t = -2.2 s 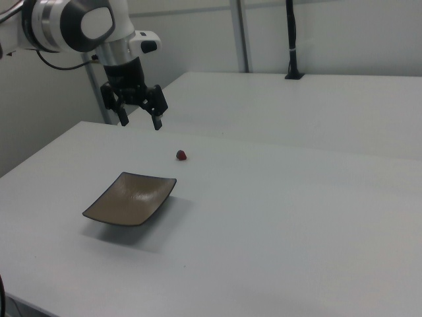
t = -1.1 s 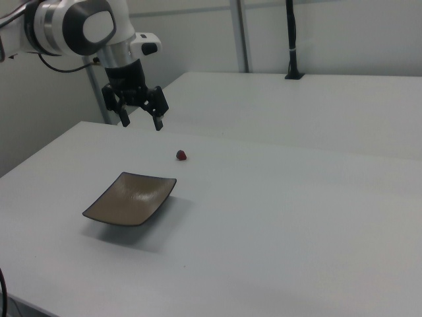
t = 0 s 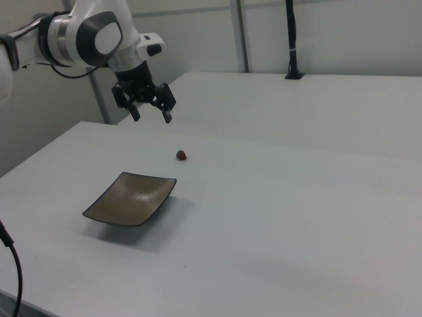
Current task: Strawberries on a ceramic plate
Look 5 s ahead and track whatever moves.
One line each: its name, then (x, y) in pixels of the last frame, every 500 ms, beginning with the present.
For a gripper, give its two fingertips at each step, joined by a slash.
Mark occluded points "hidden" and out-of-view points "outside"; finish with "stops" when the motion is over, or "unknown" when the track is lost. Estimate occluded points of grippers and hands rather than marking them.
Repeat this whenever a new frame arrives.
small red strawberry: (181, 155) (181, 155) (181, 155) (181, 155) (181, 155) (181, 155) (181, 155) (181, 155) (181, 154) (181, 152) (175, 131)
gripper: (169, 121)/(140, 120) (181, 119)/(155, 115) (191, 139)/(166, 135) (195, 136)/(172, 130) (191, 137)/(170, 131) (192, 147)/(171, 140) (191, 155)/(171, 150) (190, 156)/(173, 152) (187, 156)/(178, 154) (186, 153)/(177, 152) (181, 131)/(172, 130)

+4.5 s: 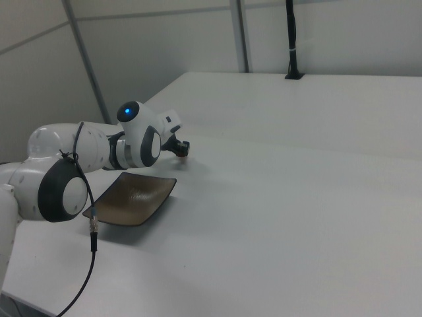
small red strawberry: (181, 153) (175, 131) (163, 130) (150, 136) (137, 160) (127, 182) (130, 191) (135, 194) (139, 198) (139, 200) (139, 202)
gripper: (186, 154)/(177, 152) (181, 131)/(172, 130) (171, 126)/(162, 125) (155, 138)/(144, 136) (140, 165)/(127, 165) (134, 184)/(122, 184) (137, 193)/(125, 193) (143, 196)/(132, 195) (146, 200)/(134, 198) (152, 190)/(126, 187) (147, 160)/(121, 158)

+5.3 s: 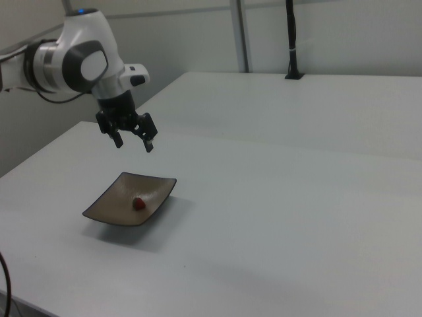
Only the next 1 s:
gripper: (150, 150)/(122, 147) (156, 145)/(129, 140) (159, 140)/(132, 135)

